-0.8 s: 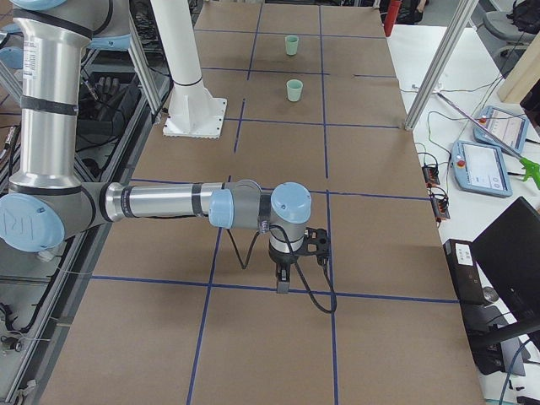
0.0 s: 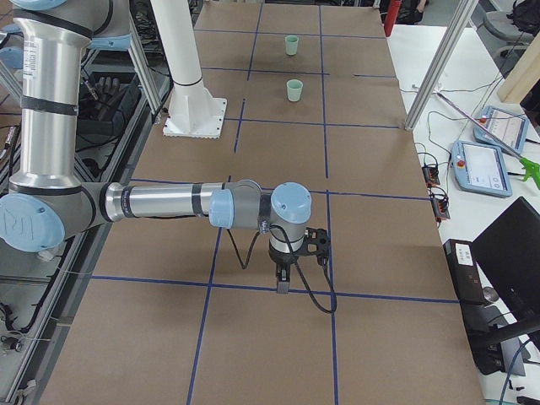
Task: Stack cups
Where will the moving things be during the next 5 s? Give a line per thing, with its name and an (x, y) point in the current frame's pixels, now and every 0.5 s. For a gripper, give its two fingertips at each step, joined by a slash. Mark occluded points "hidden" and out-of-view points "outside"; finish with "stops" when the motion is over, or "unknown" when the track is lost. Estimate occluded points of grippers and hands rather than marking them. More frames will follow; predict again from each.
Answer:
pale green cup: (291, 45) (291, 45) (291, 45) (291, 45) (291, 45) (293, 43) (296, 50) (300, 59) (300, 69) (297, 72) (295, 76)
right gripper: outside (305, 20)/(305, 17) (300, 29)/(300, 26) (296, 38)/(296, 34) (293, 40)/(293, 37) (294, 39)/(294, 36) (296, 44)/(296, 42) (298, 53)/(298, 50) (298, 61)/(298, 59) (295, 64)/(295, 62) (294, 65)/(294, 62)

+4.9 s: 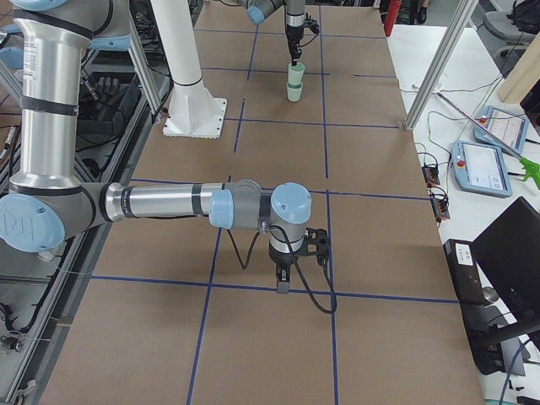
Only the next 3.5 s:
pale green cup: (295, 74) (295, 80) (295, 85) stops
right gripper: (294, 67)/(294, 64) (296, 61)/(296, 58) (297, 56)/(297, 52) outside outside outside outside outside

